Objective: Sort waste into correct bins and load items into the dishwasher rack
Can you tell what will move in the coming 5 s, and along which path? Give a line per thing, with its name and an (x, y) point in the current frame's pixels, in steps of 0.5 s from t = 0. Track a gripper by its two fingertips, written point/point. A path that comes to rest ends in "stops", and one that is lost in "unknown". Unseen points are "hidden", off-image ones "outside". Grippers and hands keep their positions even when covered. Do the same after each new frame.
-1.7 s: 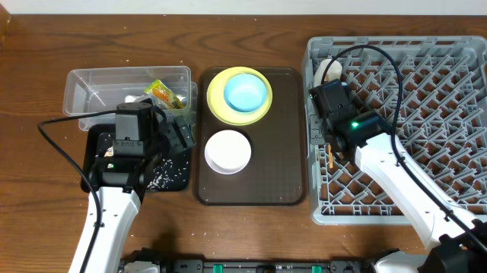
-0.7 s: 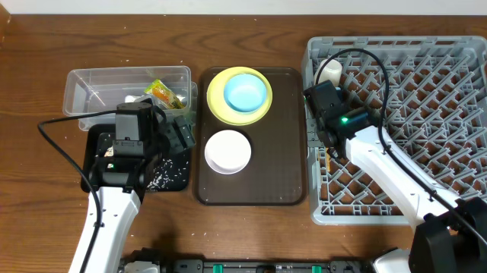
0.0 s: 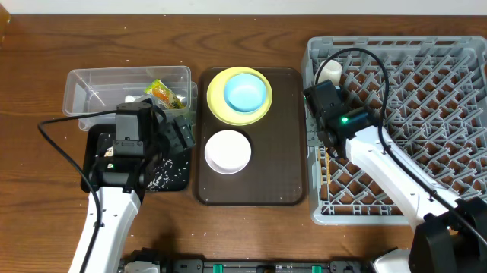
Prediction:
pale pink bowl: (228, 152) (228, 152) (228, 152) (228, 152) (228, 152) (228, 152) (228, 152) (238, 152) (240, 157) (294, 103) (320, 95)
robot's left gripper: (159, 136)/(190, 124) (152, 136)/(184, 124) (131, 151)/(161, 130) (123, 153)/(152, 131) stops
robot's right gripper: (325, 130)/(327, 130) (293, 108)/(297, 108) (232, 138)/(239, 133) (208, 162)/(216, 153) (210, 166)/(217, 158) (209, 177)/(215, 169) (218, 175)/(223, 169) (224, 170)/(224, 170) (226, 165)/(226, 165) (281, 109)/(281, 109) (335, 91)/(335, 91)

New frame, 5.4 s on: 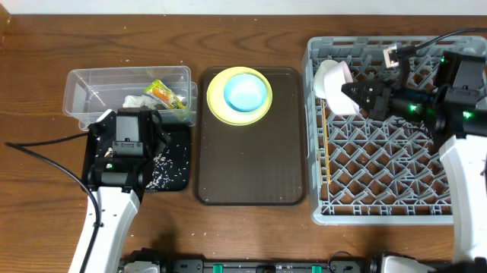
pale pink bowl: (341, 89) (357, 76) (369, 73) (376, 71) (373, 71) (366, 73) (371, 75) (375, 77) stops
robot's right gripper: (344, 87)/(344, 87) (368, 69)/(368, 69) (379, 75)/(379, 75) (390, 64)/(390, 64) (385, 58)/(385, 58) (378, 66)/(378, 66) (391, 71)/(391, 71) (389, 83)/(389, 83) (384, 100)/(384, 101) (398, 101)/(398, 101) (389, 73)/(391, 73)

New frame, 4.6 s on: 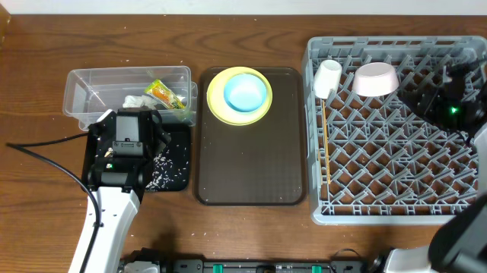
robot's right gripper: (403, 96)/(404, 97) (388, 68)/(389, 68) (383, 77)/(383, 77) (391, 87)/(391, 87) (393, 62)/(395, 62) (386, 75)/(386, 75) (387, 93)/(387, 93) (336, 93)/(339, 92) (246, 112)/(261, 99) (236, 127)/(252, 111) (229, 94)/(236, 84)

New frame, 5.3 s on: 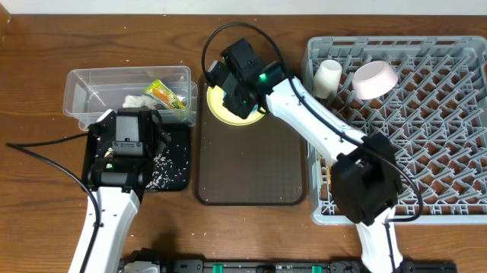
light blue bowl: (245, 93) (245, 93) hidden hidden hidden (291, 96) (307, 98) (325, 102) (340, 108) (355, 114) (346, 114)
robot's right gripper: (232, 103)/(237, 96) (235, 111)/(239, 104) (237, 115)/(240, 110) (241, 115)/(241, 115) (240, 107)/(240, 107) (264, 100)/(264, 100) (293, 99)/(293, 99) (330, 99)/(330, 99) (362, 110)/(362, 110) (361, 113)/(361, 113) (350, 115)/(350, 115)

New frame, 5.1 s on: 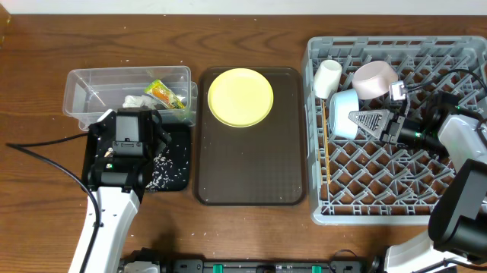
light blue bowl: (344, 114) (352, 115) (357, 116) stops
robot's right gripper: (349, 115)/(349, 115) (359, 118)/(359, 118) (366, 131)/(369, 133) (377, 125)/(384, 131) (353, 104)/(363, 107) (281, 98)/(291, 94) (237, 109)/(252, 100) (236, 121)/(252, 111) (241, 118)/(247, 114) (243, 115)/(243, 115) (243, 124)/(243, 124)

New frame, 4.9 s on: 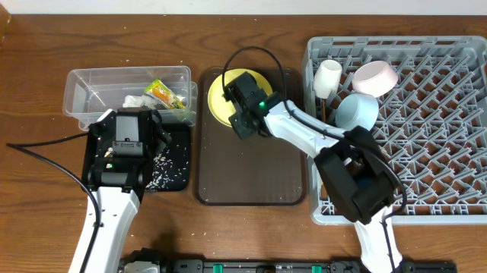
yellow plate: (240, 99) (245, 130) (243, 139) (240, 148) (239, 153) (239, 153) (237, 158) (237, 163) (256, 146) (323, 105) (377, 95)
robot's right gripper: (243, 121)/(243, 121) (240, 156)/(241, 155) (229, 180)/(231, 179) (235, 151)/(239, 149) (256, 136)/(269, 129) (266, 142)/(275, 137) (263, 149)/(269, 145) (262, 147)/(262, 147) (279, 132)/(279, 132) (376, 109)/(376, 109) (457, 114)/(457, 114)

